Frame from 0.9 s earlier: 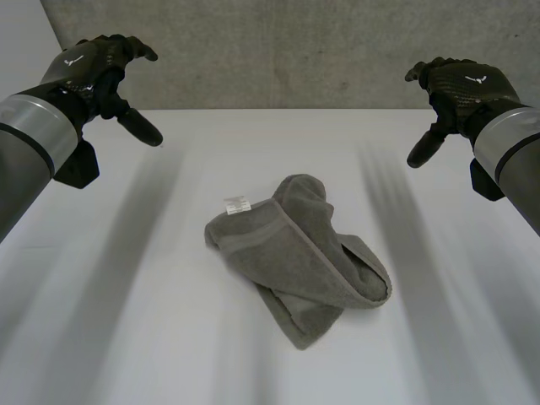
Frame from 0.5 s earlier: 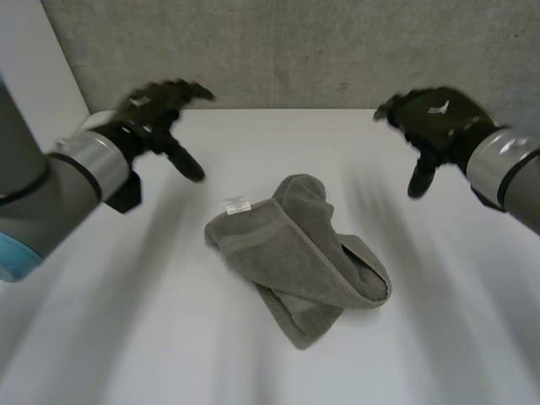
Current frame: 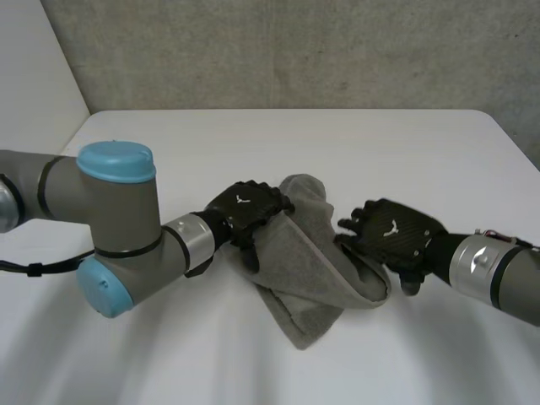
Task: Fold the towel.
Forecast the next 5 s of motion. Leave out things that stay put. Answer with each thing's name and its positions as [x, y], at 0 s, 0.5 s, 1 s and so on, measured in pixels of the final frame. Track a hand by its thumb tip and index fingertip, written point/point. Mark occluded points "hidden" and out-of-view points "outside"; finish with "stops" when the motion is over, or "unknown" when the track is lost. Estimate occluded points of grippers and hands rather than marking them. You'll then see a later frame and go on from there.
gray towel: [299, 256] [300, 260] [295, 264] [290, 265] [283, 248] [277, 226] [273, 211] [274, 206] [276, 203] [279, 203] [285, 204]
left hand: [254, 269]/[292, 210] [223, 290]/[267, 235] [206, 282]/[245, 247] [202, 283]/[236, 252] [186, 280]/[213, 250] [167, 274]/[186, 246] [150, 267]/[164, 240] [136, 256]/[148, 230] [139, 256]/[152, 224] [167, 270]/[186, 224] [164, 253]/[177, 224]
right hand: [410, 292]/[336, 240] [404, 289]/[342, 248] [392, 271]/[343, 238] [371, 256]/[328, 226] [371, 264]/[330, 232] [377, 277]/[336, 241] [384, 280]/[348, 238] [394, 269]/[369, 216] [402, 262]/[383, 204] [404, 264]/[387, 208] [413, 255]/[396, 204]

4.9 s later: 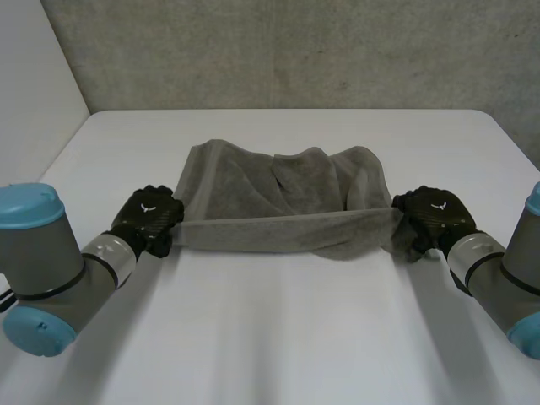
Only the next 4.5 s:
gray towel: [284, 203] [289, 205] [286, 205] [286, 208] [296, 214] [295, 212] [294, 210] [291, 212] [286, 212] [283, 207]
left hand: [165, 252]/[177, 223] [162, 256]/[175, 227] [154, 250]/[166, 222] [139, 234]/[150, 209] [102, 193]/[112, 172] [106, 195]/[117, 171] [110, 196]/[121, 170] [125, 196]/[136, 171] [148, 191]/[159, 170] [154, 187]/[167, 165]
right hand: [412, 257]/[394, 206] [416, 246]/[405, 195] [415, 233]/[403, 201] [422, 221]/[408, 204] [458, 211]/[435, 192] [462, 196]/[440, 179] [465, 181]/[444, 165] [443, 179]/[422, 160] [403, 183]/[381, 157] [398, 175]/[379, 147]

